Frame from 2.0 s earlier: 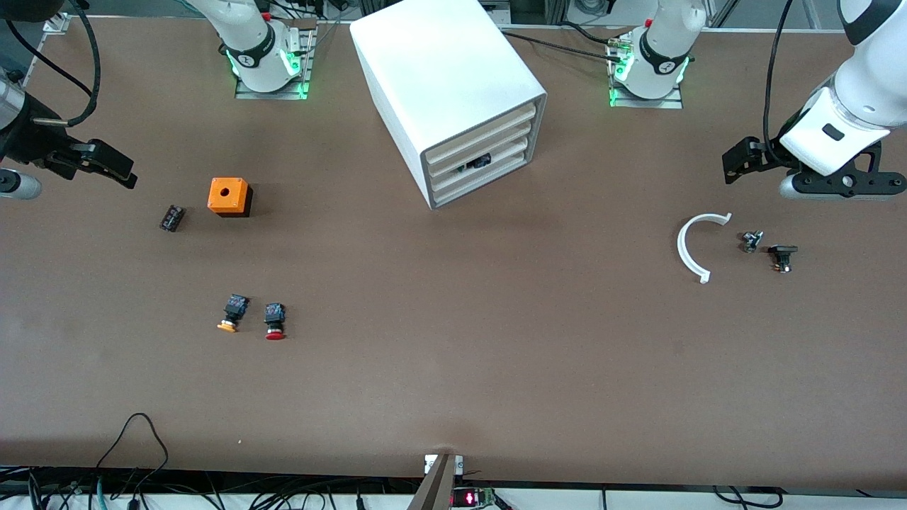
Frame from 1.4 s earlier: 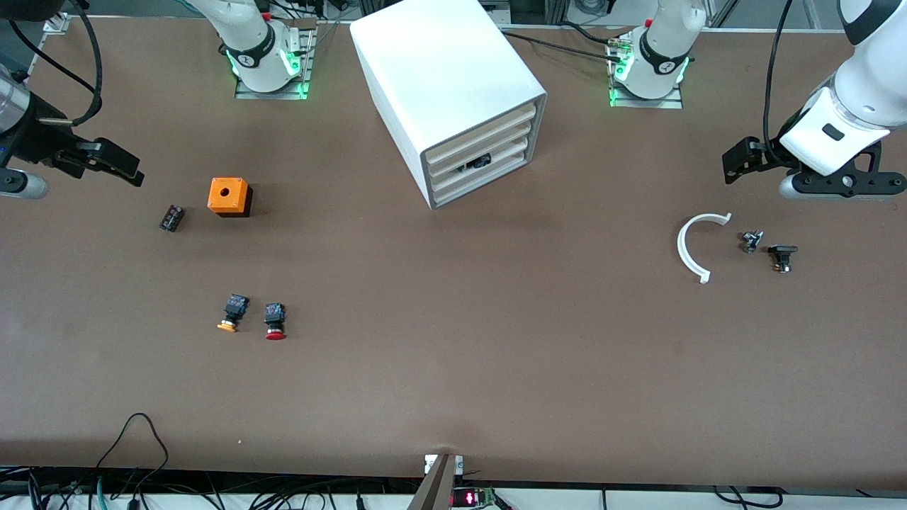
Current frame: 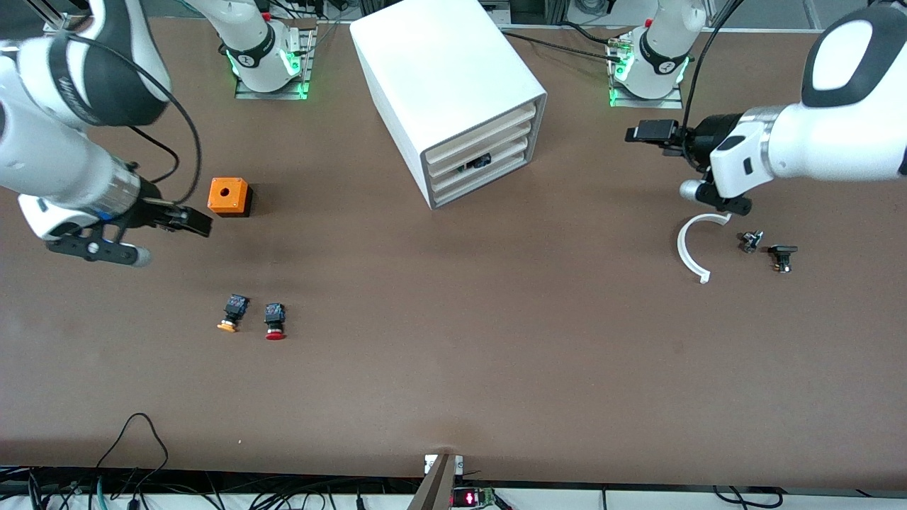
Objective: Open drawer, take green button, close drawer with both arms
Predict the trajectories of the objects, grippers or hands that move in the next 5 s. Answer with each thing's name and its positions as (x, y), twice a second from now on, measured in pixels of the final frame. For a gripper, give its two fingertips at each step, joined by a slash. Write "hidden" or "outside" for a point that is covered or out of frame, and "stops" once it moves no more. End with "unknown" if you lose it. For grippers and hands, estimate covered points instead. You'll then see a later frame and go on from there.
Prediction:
white bottom drawer: (462, 143) (462, 143) (462, 143) (462, 143) (462, 143) (462, 143) (463, 144) (474, 159) (479, 168) (484, 177) (488, 183)
green push button: (476, 163) (476, 163) (476, 163) (476, 163) (476, 163) (476, 163) (477, 165) (486, 187) (490, 198) (495, 209) (497, 215)
robot's left gripper: (626, 136)/(660, 150) (584, 170)/(605, 188) (541, 175)/(556, 199) (519, 160)/(529, 181) (499, 156)/(503, 174) (495, 148)/(498, 161) (494, 151)/(495, 154) (508, 180)/(508, 182) (521, 207)/(522, 209) (529, 216)/(532, 224) (560, 208)/(566, 221)
robot's right gripper: (158, 224)/(206, 233) (194, 241)/(238, 251) (237, 261)/(275, 280) (294, 263)/(328, 290) (343, 266)/(373, 296) (373, 264)/(400, 297) (392, 260)/(419, 294) (424, 263)/(447, 298) (472, 237)/(496, 270) (487, 206)/(513, 235) (492, 199)/(517, 227)

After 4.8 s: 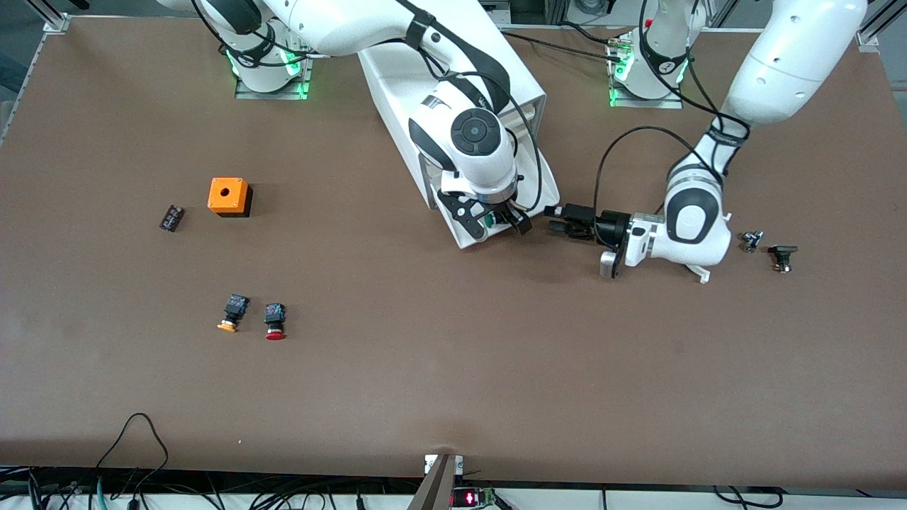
white bottom drawer: (488, 183) (488, 183) (488, 183) (488, 183) (488, 183) (488, 183) (488, 183) (488, 183) (488, 183) (482, 173) (471, 156)
green push button: (497, 215) (497, 215) (497, 215) (497, 215) (462, 241) (384, 294) (331, 317) (309, 331) stops
robot's left gripper: (544, 212)/(548, 225) (588, 207)/(604, 217) (596, 203)/(629, 209) (619, 210)/(664, 217) (637, 226)/(686, 229) (592, 247)/(634, 237) (538, 240)/(574, 224) (530, 244)/(565, 228) (517, 239)/(549, 223) (503, 221)/(536, 207) (490, 200)/(522, 186)
robot's right gripper: (492, 199)/(518, 227) (495, 200)/(519, 228) (505, 203)/(518, 218) (506, 201)/(516, 213) (474, 234)/(487, 245) (385, 272)/(402, 277) (311, 298)/(328, 299) (304, 318)/(320, 315) (307, 320)/(324, 317) (261, 323)/(299, 319) (178, 307)/(224, 305)

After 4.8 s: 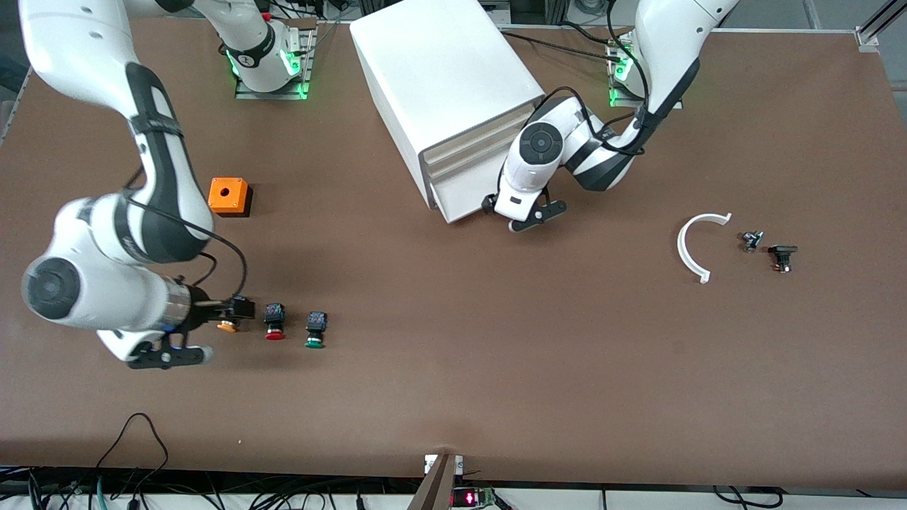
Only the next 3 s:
white bottom drawer: (473, 159) (467, 151) (462, 143) stops
robot's left gripper: (493, 209)/(526, 194) (484, 189)/(516, 175) (478, 181)/(509, 166) (475, 178)/(506, 163) (485, 183)/(520, 169) (550, 199)/(594, 192) (637, 211)/(688, 214)
robot's right gripper: (208, 316)/(251, 314) (151, 276)/(199, 275) (119, 205)/(172, 205) (98, 185)/(153, 186) (91, 185)/(147, 187) stops

